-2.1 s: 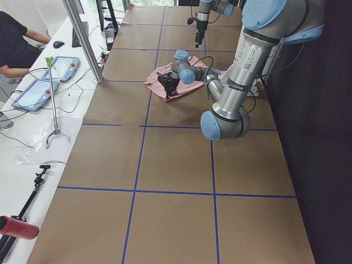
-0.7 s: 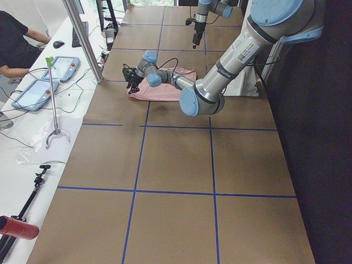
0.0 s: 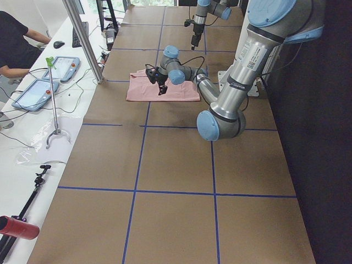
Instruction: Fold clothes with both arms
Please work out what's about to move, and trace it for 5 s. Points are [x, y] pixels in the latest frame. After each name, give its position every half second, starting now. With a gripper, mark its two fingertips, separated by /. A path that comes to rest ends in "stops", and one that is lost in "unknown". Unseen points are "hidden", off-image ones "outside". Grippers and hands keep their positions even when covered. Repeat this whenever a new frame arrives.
robot's left gripper: [160, 95]/[154, 85] [190, 99]/[181, 91] [204, 101]/[194, 94] [204, 102]/[195, 96] [201, 102]/[197, 99] [199, 99]/[199, 99] [199, 98]/[199, 98] stops
robot's right gripper: [192, 50]/[196, 47] [192, 50]/[195, 47] [191, 50]/[195, 47] [191, 50]/[195, 47] [191, 50]/[194, 47] [190, 50]/[194, 46] [190, 52]/[194, 48] [186, 61]/[190, 57] [185, 67]/[189, 62] [185, 73]/[189, 67] [186, 74]/[190, 68]

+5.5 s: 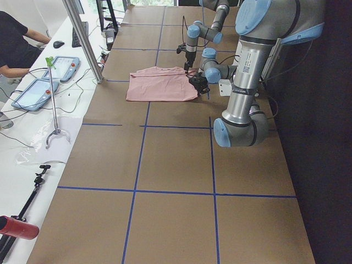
pink shirt: [163, 85] [163, 85] [163, 85] [164, 85] [169, 86] [168, 87] [168, 87] [166, 88] [162, 89] [157, 89] [155, 89]
robot's left gripper: [198, 96]/[198, 96] [198, 96]/[198, 96] [199, 96]/[198, 96] [199, 96]/[199, 96] [208, 92]/[208, 92] [215, 85]/[215, 85] [196, 82]/[196, 82] [186, 86]/[186, 86] [178, 87]/[178, 87] [142, 97]/[142, 97] [136, 105]/[132, 96]
robot's right gripper: [186, 74]/[190, 68] [187, 73]/[189, 71] [188, 72]/[188, 72] [189, 72]/[189, 72] [191, 67]/[191, 67] [197, 65]/[198, 64] [188, 63]/[188, 63] [174, 66]/[174, 66] [165, 67]/[166, 67] [142, 70]/[143, 69] [133, 68]/[139, 64]

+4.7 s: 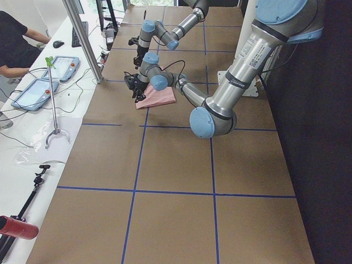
robot's left gripper: [136, 102]/[134, 99] [138, 104]/[133, 93] [145, 106]/[141, 93] [142, 127]/[143, 113] [144, 155]/[152, 139] [152, 182]/[159, 164] [150, 196]/[158, 177] [151, 198]/[158, 179] [152, 199]/[159, 180] stops
robot's right gripper: [137, 69]/[140, 67] [132, 65]/[138, 61] [139, 40]/[143, 35] [157, 15]/[158, 10] [174, 4]/outside [177, 3]/outside stops

